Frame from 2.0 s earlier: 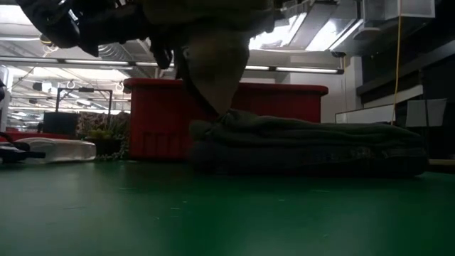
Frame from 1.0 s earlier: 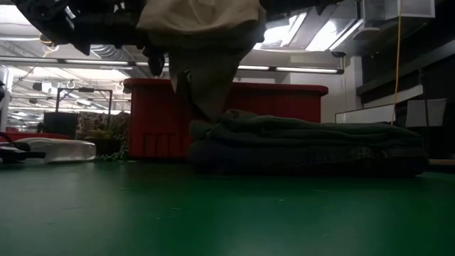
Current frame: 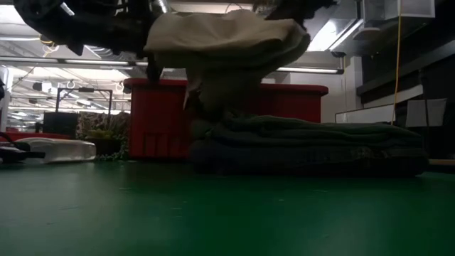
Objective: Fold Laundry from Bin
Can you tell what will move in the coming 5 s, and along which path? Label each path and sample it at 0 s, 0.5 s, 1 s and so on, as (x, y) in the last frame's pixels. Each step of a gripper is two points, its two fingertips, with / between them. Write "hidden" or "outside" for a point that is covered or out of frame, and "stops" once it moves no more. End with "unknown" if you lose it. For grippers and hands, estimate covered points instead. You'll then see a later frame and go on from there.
beige folded pants: (226, 53) (272, 79) (291, 100) (292, 108) (293, 112) (295, 115) (295, 116) (295, 116) (295, 121) (300, 122) (309, 120)
green folded pants: (304, 132) (304, 134) (304, 134) (304, 135) (304, 135) (304, 136) (304, 136) (304, 136) (305, 137) (311, 137) (320, 137)
dark blue folded jeans: (308, 159) (308, 159) (308, 159) (308, 159) (308, 159) (308, 159) (308, 159) (308, 159) (309, 159) (314, 159) (323, 159)
left gripper: (200, 39)/(200, 46) (206, 57)/(208, 73) (209, 55)/(212, 71) (218, 35)/(217, 54) (230, 67)/(229, 80) (242, 98)/(240, 105) (245, 107)/(243, 112) (245, 107)/(243, 112) (247, 106)/(244, 112) (248, 89)/(245, 96) (250, 63)/(246, 71)
right gripper: (269, 30)/(274, 34) (305, 54)/(313, 57) (326, 70)/(333, 71) (333, 83)/(340, 83) (340, 89)/(346, 89) (347, 94)/(352, 94) (356, 83)/(362, 83) (349, 84)/(357, 87) (360, 115)/(370, 117) (361, 111)/(372, 112) (346, 76)/(357, 78)

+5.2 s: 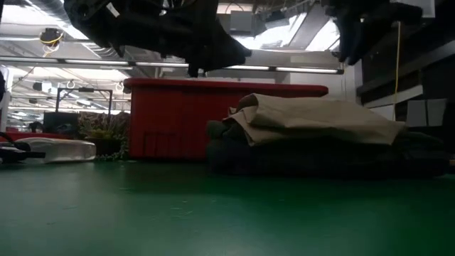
left gripper: (251, 52)/(246, 60) (262, 21)/(257, 36) (298, 89)/(293, 98) (289, 81)/(282, 90) (280, 74)/(271, 82) (265, 83)/(254, 90) (240, 119)/(227, 123) (238, 108)/(226, 112) (263, 86)/(253, 95) (274, 105)/(266, 110) (274, 114)/(263, 117)
right gripper: (340, 62)/(351, 65) (317, 93)/(322, 97) (329, 105)/(338, 107) (324, 101)/(331, 104) (319, 98)/(325, 101) (320, 103)/(326, 106) (331, 121)/(340, 122) (327, 112)/(336, 114) (330, 104)/(339, 106) (345, 114)/(354, 115) (356, 124)/(368, 125)

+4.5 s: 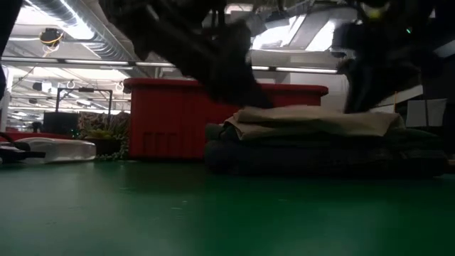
left gripper: (274, 105)/(266, 110) (274, 114)/(263, 117) (269, 75)/(261, 83) (241, 46)/(235, 55) (222, 47)/(215, 53) (215, 50)/(208, 56) (215, 48)/(208, 54) (215, 47)/(208, 52) (215, 46)/(208, 52) (216, 49)/(209, 55) (217, 54)/(209, 60)
right gripper: (345, 114)/(354, 115) (356, 124)/(368, 125) (350, 116)/(362, 118) (328, 100)/(339, 104) (320, 94)/(328, 98) (318, 93)/(327, 97) (319, 93)/(329, 97) stops

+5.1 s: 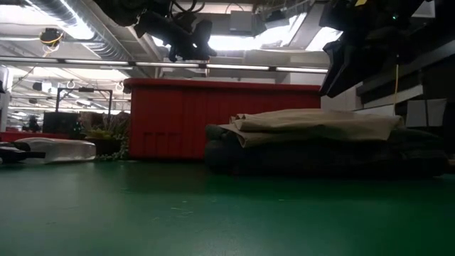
light blue jeans: hidden hidden hidden hidden hidden hidden hidden hidden hidden (214, 106) (225, 90)
left gripper: (217, 54)/(209, 60) (217, 53)/(209, 60) (203, 63)/(195, 68) (187, 68)/(178, 72) (192, 82)/(183, 84) (185, 107)/(171, 107) (186, 111)/(172, 111) (180, 114)/(176, 114) (189, 95)/(185, 95) (207, 60)/(204, 61) (221, 33)/(218, 34)
right gripper: (321, 94)/(331, 97) (321, 94)/(331, 97) (319, 93)/(328, 97) (316, 91)/(324, 95) (308, 83)/(315, 87) (308, 83)/(315, 87) (308, 83)/(315, 87) (308, 83)/(315, 87) (307, 82)/(313, 86) (300, 64)/(304, 70) (285, 20)/(287, 25)

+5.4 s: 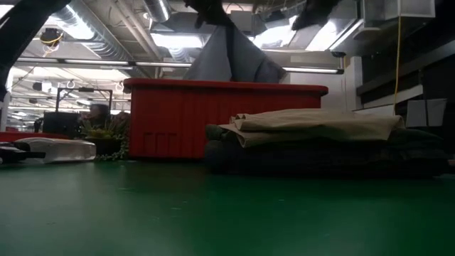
light blue jeans: (233, 85) (239, 82) (237, 85) (237, 84) (240, 82) (253, 71) (269, 54) (282, 44) (314, 46) (328, 50) (331, 53)
left gripper: (232, 26)/(229, 27) (239, 19)/(235, 21) (235, 26)/(231, 28) (237, 23)/(233, 24) (239, 22)/(236, 23) (241, 21)/(237, 23) outside outside outside outside outside
right gripper: (291, 26)/(294, 31) (287, 58)/(289, 65) (287, 69)/(290, 73) (286, 79)/(291, 83) (288, 77)/(292, 79) (303, 41)/(306, 43) (320, 11)/(323, 13) outside outside outside outside

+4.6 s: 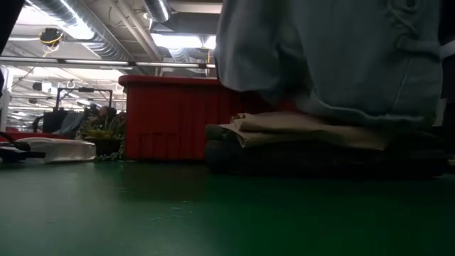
light blue jeans: (331, 51) (331, 53) (331, 57) (336, 62) (342, 73) (342, 92) (331, 132) stops

